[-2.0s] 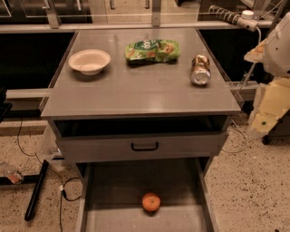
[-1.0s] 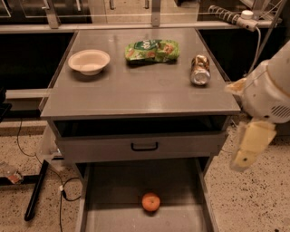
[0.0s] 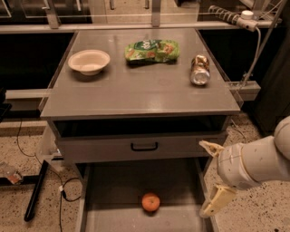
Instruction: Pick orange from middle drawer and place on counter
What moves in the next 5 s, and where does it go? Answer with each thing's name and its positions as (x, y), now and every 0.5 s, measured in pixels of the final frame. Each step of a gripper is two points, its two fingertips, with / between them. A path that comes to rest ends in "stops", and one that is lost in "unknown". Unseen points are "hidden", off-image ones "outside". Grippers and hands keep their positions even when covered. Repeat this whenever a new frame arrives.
robot gripper with yellow fingers: (200, 143)/(203, 215) (198, 147)/(198, 215) (195, 151)/(192, 214) (186, 161)/(181, 219) (179, 168)/(172, 223) (174, 170)/(168, 221) (172, 172)/(168, 220) (171, 173)/(166, 220) (167, 175)/(162, 222) (163, 177)/(158, 224) (158, 178)/(153, 224)

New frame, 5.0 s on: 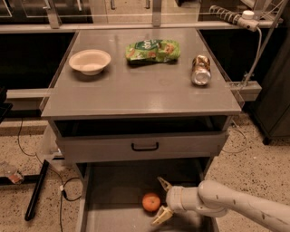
orange: (151, 202) (151, 202) (151, 202) (151, 202) (151, 201) (153, 199) (159, 192) (177, 176) (193, 151) (202, 132) (198, 134)
robot gripper with yellow fingers: (158, 178)/(153, 224) (155, 179)/(149, 225) (152, 182)/(147, 222) (149, 186)/(145, 217) (147, 190)/(144, 211) (149, 187)/(146, 209) (154, 180)/(151, 202) (171, 164)/(168, 187) (186, 138)/(182, 162) (194, 118)/(190, 143) (189, 120)/(186, 146)

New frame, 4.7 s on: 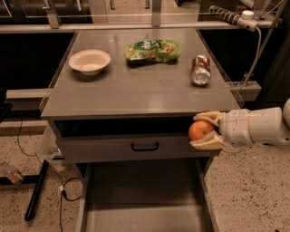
orange: (202, 132) (196, 135) (190, 122) (183, 96) (175, 60) (167, 58) (159, 56) (155, 60) (157, 63) (161, 65) (163, 67)
robot gripper with yellow fingers: (193, 118)/(190, 143) (187, 120)/(185, 147) (180, 106)/(178, 136) (172, 79)/(171, 113) (164, 43)/(166, 78) (158, 42)/(157, 73) (153, 41)/(148, 68) (150, 47)/(144, 70) (153, 50)/(145, 71) (159, 53)/(149, 72) (161, 56)/(150, 73)

